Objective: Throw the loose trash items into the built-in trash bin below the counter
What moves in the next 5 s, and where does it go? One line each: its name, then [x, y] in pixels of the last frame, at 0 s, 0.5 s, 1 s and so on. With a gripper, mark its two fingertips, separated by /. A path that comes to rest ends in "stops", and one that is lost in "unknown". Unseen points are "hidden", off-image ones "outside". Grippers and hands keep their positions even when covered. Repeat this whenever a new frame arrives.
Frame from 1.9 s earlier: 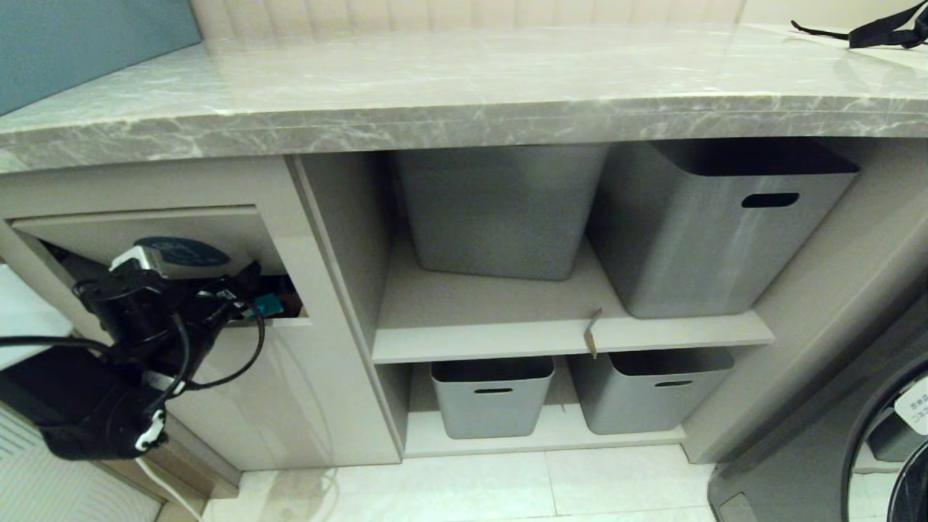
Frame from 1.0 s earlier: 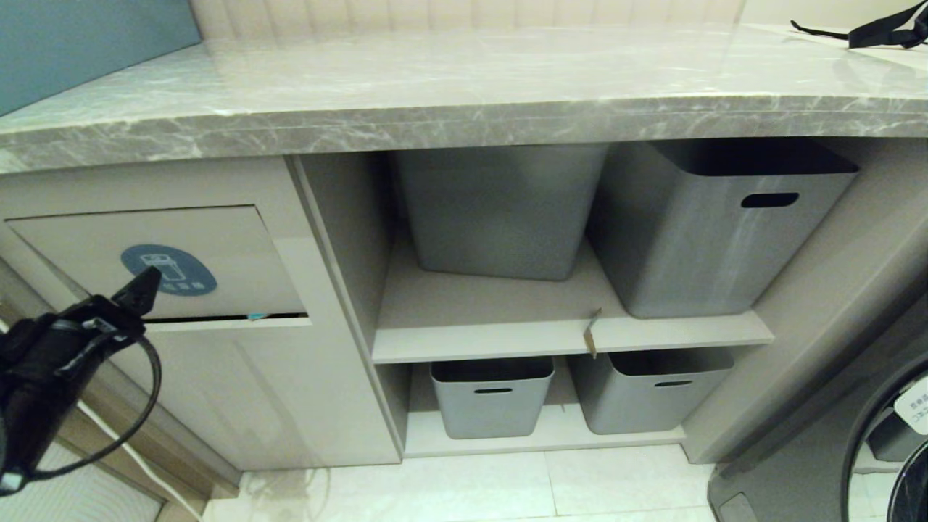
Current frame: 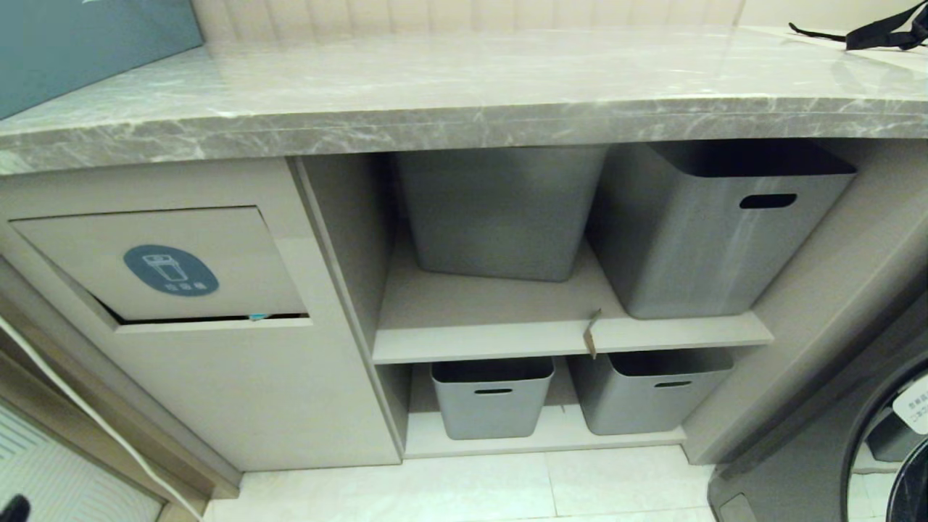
brown paper scrap: [590, 335] [590, 335] [590, 335] [590, 335] [590, 334] [587, 322] [582, 299] [576, 277] [574, 270] stops
trash bin flap with blue label: [164, 265] [164, 265] [164, 265] [164, 265] [165, 263] [178, 250] [204, 228] [230, 205] [239, 197] stops
robot's left gripper: outside/[15, 487] outside outside outside outside stops

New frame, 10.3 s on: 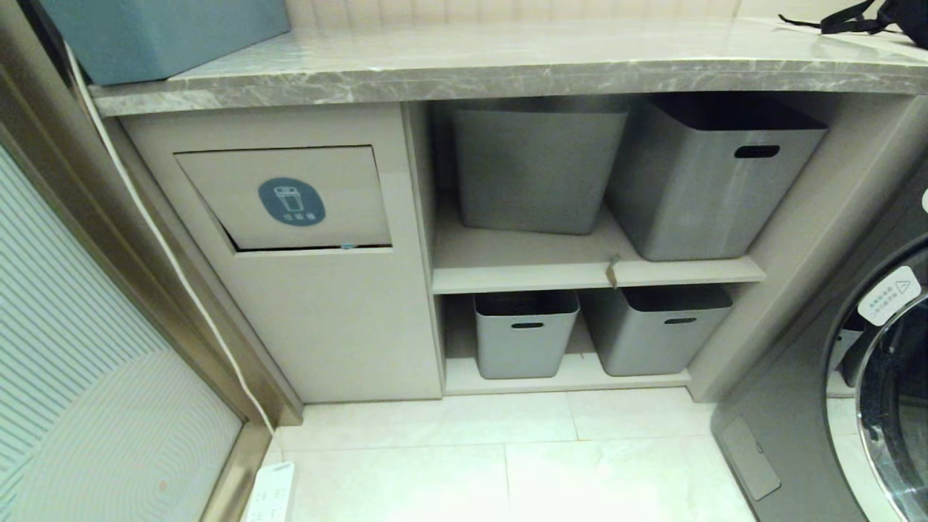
brown paper scrap: [612, 271] [627, 275] [626, 275] [609, 273] [583, 273] [560, 275] [568, 307] [576, 339] stops
trash bin flap with blue label: [287, 196] [305, 197] [303, 197] [284, 196] [253, 196] [222, 198] [185, 228] [148, 259] [141, 265] stops
robot's right gripper: outside outside outside outside outside outside outside outside outside [762, 403]/[765, 403] [648, 407]/[668, 396]

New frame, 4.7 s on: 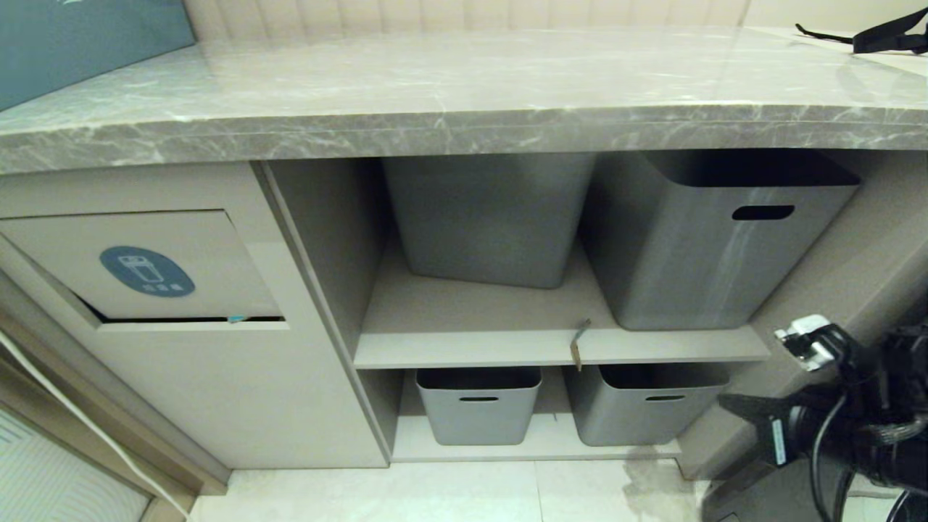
brown paper scrap: [577, 345] [577, 345] [577, 345] [577, 345] [578, 344] [580, 336] [577, 306] [550, 356] [526, 352] [505, 332] [481, 330]
robot's left gripper: outside outside outside outside outside outside outside outside outside [33, 454]/[28, 453] [349, 379]/[350, 345]
robot's right gripper: [716, 401]/[718, 401] [622, 389]/[650, 375] [581, 372]/[623, 354] [562, 359]/[608, 341] [556, 352]/[604, 335] [565, 348]/[591, 340] [566, 318]/[567, 318] [530, 375]/[531, 374] [522, 393]/[524, 392] [500, 343]/[501, 343] [442, 332]/[443, 333]

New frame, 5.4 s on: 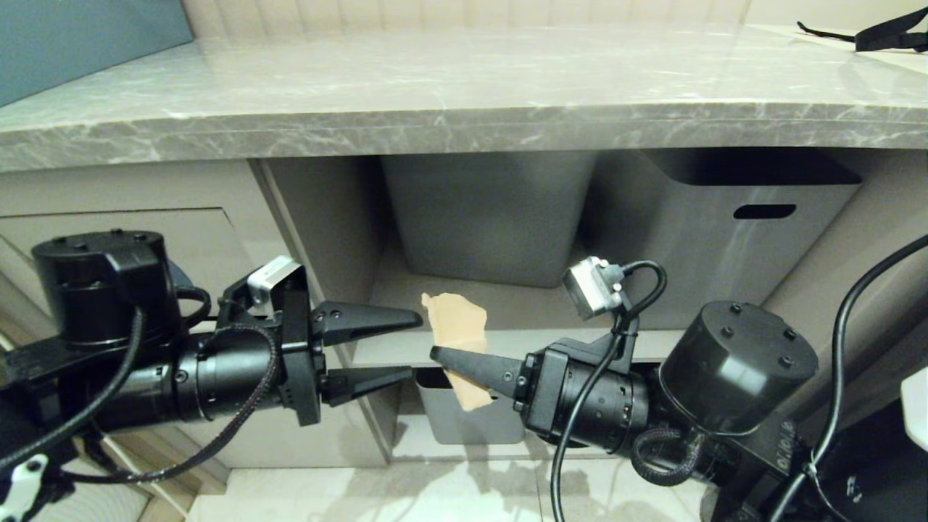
brown paper scrap: [460, 349] [435, 384] [430, 387] [424, 389] [421, 395] [411, 398] [368, 402] [300, 408] [231, 414] [148, 440] [125, 476]
robot's left gripper: [412, 364]/[425, 314] [434, 359]/[454, 303] [437, 360]/[456, 304] [453, 342]/[453, 341] [451, 346]/[452, 344] [444, 337]/[445, 336] [414, 374]/[415, 374] [373, 420]/[374, 420] [282, 385]/[282, 385] [149, 393]/[151, 393] [147, 428]/[149, 428]
robot's right gripper: [425, 358]/[426, 358] [396, 397]/[398, 396] [391, 400]/[392, 400] [386, 411]/[388, 411] [385, 423]/[386, 423] [393, 429]/[413, 422] [588, 341]/[588, 354] [781, 375]/[783, 377] outside outside outside

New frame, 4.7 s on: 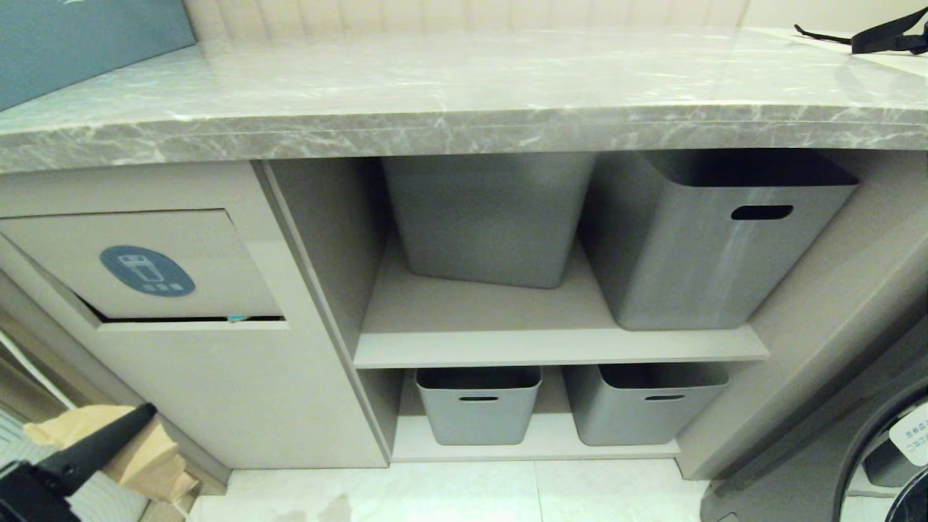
brown paper scrap: [119, 451] [122, 476] [98, 462] [66, 428] [82, 379] [116, 335] [130, 327] [146, 315] [162, 302] [171, 296] hidden
robot's left gripper: [137, 399]/[139, 399] [146, 436]/[148, 436] [128, 417]/[130, 417] [72, 390]/[75, 390] [99, 356]/[102, 356] [124, 301]/[126, 300] [141, 307]/[143, 307] [155, 280]/[156, 280] [183, 277]/[185, 277] [184, 276]/[193, 276] [170, 267]/[209, 264]

